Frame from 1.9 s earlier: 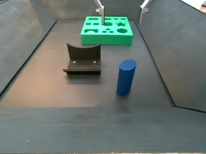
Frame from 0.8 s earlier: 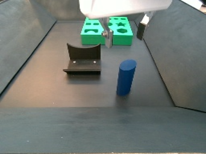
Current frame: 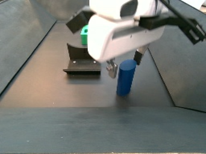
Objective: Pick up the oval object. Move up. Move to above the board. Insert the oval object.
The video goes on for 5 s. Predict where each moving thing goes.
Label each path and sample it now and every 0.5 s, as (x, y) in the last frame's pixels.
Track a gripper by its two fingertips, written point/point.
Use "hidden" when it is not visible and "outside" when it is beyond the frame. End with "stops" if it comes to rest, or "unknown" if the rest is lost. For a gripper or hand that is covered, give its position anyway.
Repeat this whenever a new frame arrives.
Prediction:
blue oval peg: (126, 77) (126, 77) (126, 77) (125, 76) (125, 72) (127, 63) (132, 49) (137, 29) (141, 6) (136, 0) hidden
gripper: (114, 75)/(135, 64) (116, 78)/(136, 66) (121, 79)/(130, 74) (120, 79)/(129, 73) (118, 76)/(127, 71) (121, 64)/(131, 59) (125, 53)/(136, 49) (130, 32)/(143, 27) outside outside outside

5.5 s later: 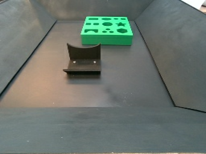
blue oval peg: hidden hidden hidden hidden hidden hidden hidden (109, 1) (107, 5) (107, 10) (111, 14)
green board with shaped holes: (107, 31) (107, 31) (107, 31) (107, 31) (107, 31) (107, 31) (107, 31) (107, 31) (107, 31) (108, 31) (112, 31)
gripper: outside outside outside outside outside outside outside outside (102, 5)/(109, 5) (102, 7)/(109, 8) (108, 14)/(115, 14)

